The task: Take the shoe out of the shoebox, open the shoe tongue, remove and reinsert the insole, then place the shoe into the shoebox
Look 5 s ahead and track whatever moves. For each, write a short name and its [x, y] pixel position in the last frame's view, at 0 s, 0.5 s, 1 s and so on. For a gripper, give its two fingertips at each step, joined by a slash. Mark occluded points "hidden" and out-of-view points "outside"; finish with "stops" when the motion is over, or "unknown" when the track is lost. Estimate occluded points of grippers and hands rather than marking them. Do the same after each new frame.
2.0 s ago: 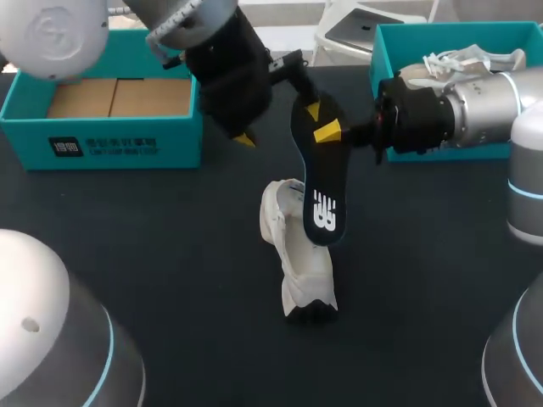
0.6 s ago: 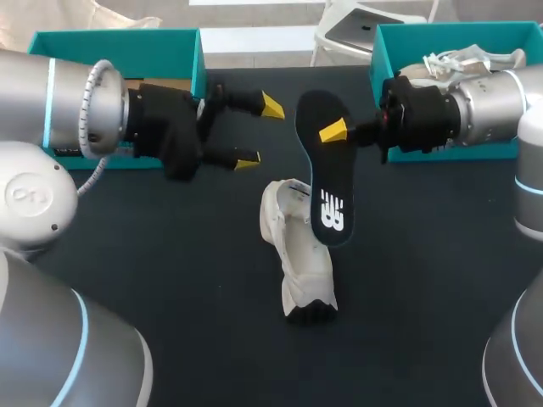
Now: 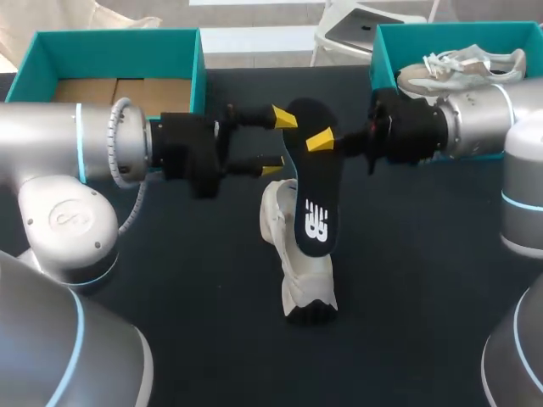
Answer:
black insole with white logo: [314, 176] [309, 179] [308, 180] [306, 179] [300, 179] [289, 174] [260, 159] [255, 158] [257, 164] [266, 197] [274, 229]
robot's left gripper: [294, 127]/[282, 165] [302, 134]/[298, 154] [308, 137]/[305, 153] [309, 142]/[308, 148] [308, 145]/[308, 148] [295, 145]/[295, 148] [272, 138]/[271, 142] [268, 139]/[268, 143] [268, 139]/[268, 143] [275, 152]/[274, 156] [285, 194]/[285, 198]
robot's right gripper: [307, 152]/[307, 154] [301, 155]/[301, 157] [301, 155]/[301, 156] [300, 155]/[300, 157] [301, 153]/[301, 162] [327, 137]/[334, 161] [342, 139]/[355, 143] [343, 153]/[357, 149] [352, 175]/[362, 147] [354, 183]/[358, 142] [353, 221]/[350, 174]

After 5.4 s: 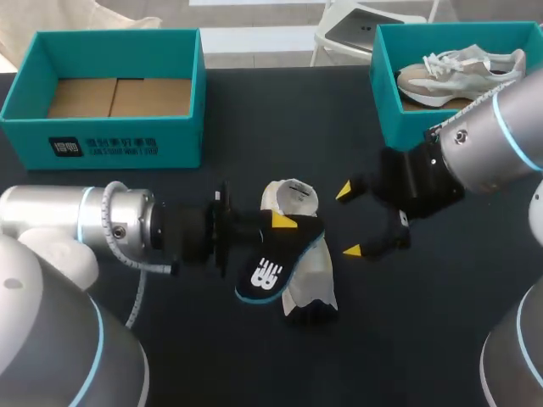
black insole with white logo: [281, 255] [292, 271] [301, 283] [302, 283] [302, 282] [304, 286] [306, 290] [308, 293] [314, 293] [315, 283] [316, 279]
robot's left gripper: [296, 229]/[296, 234] [304, 252]/[304, 256] [310, 255]/[310, 259] [310, 255]/[310, 259] [310, 255]/[310, 259] [310, 255]/[310, 259] [308, 266]/[307, 269] [315, 268]/[315, 272] [321, 269]/[321, 272] [315, 262]/[315, 265] [314, 258]/[314, 261]
robot's right gripper: [348, 254]/[341, 207] [341, 279]/[336, 234] [338, 281]/[333, 236] [343, 274]/[339, 229] [339, 276]/[334, 229] [335, 274]/[330, 229] stops

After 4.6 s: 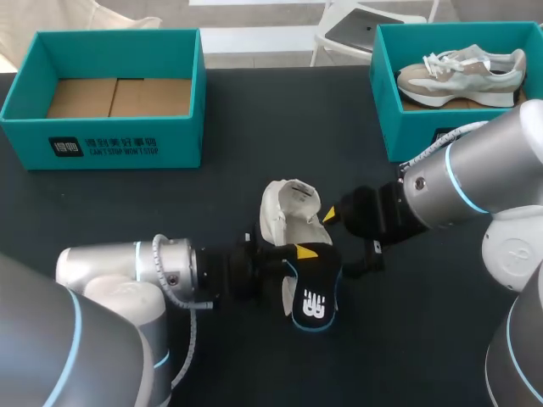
black insole with white logo: [315, 281] [316, 279] [317, 277] [316, 274] [314, 270] [310, 264] [311, 263] [309, 257] [308, 253] [306, 248] [304, 243]
robot's left gripper: [316, 260]/[316, 263] [315, 258]/[315, 261] [318, 244]/[318, 261] [316, 246]/[317, 263] [313, 261]/[313, 264] [307, 256]/[307, 259] [315, 245]/[315, 266] [311, 263]/[311, 267] [308, 252]/[308, 260] [312, 256]/[312, 268] [305, 257]/[305, 260]

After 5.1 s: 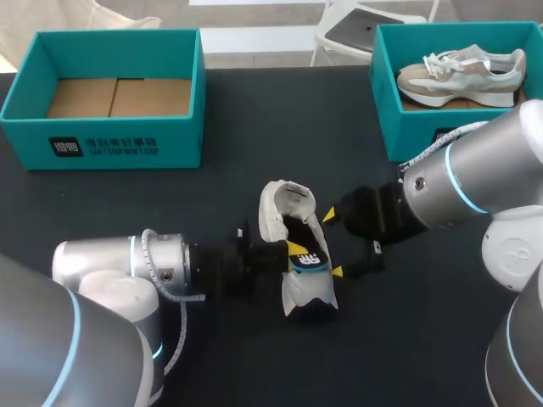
robot's left gripper: [306, 256]/[306, 259] [310, 244]/[310, 263] [309, 262]/[309, 264] [306, 254]/[306, 259] [308, 260]/[308, 267] [303, 263]/[303, 266] [299, 238]/[296, 269] [302, 214]/[295, 241] [310, 192]/[283, 231] [315, 192]/[278, 226] [309, 206]/[271, 230]
robot's right gripper: [333, 274]/[328, 229] [333, 274]/[328, 229] [333, 274]/[328, 229] [333, 274]/[328, 229] [333, 274]/[328, 229] [333, 274]/[328, 229] [333, 274]/[328, 229] [333, 273]/[328, 229] [366, 272]/[357, 227] [406, 248]/[393, 203] [437, 215]/[423, 167]

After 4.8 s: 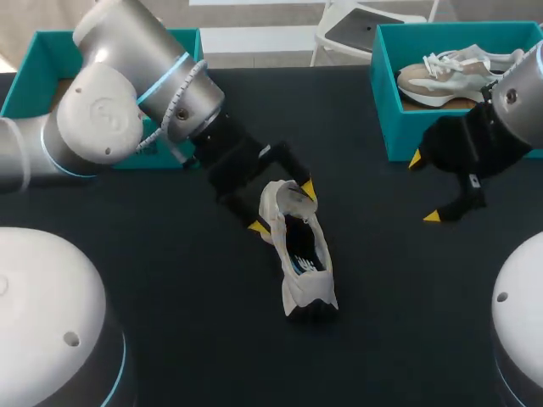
robot's left gripper: [312, 202]/[273, 232] [299, 217]/[277, 226] [289, 236]/[289, 236] [300, 253]/[299, 253] [303, 275]/[302, 275] [306, 270]/[305, 270] [295, 282]/[294, 282] [311, 278]/[310, 278] [311, 244]/[310, 244] [311, 236]/[291, 243] [320, 233]/[276, 245]
robot's right gripper: [427, 222]/[414, 175] [446, 211]/[432, 163] stops

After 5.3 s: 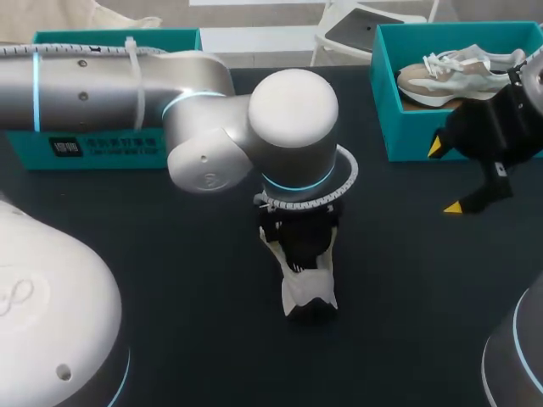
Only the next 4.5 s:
robot's left gripper: [323, 232]/[279, 243] [325, 229]/[281, 241] [324, 233]/[280, 245] [329, 217]/[285, 229] [324, 202]/[277, 209] [314, 189]/[268, 193] [312, 192]/[285, 196] [296, 197]/[282, 199] [301, 208]/[287, 210] [299, 219]/[287, 220]

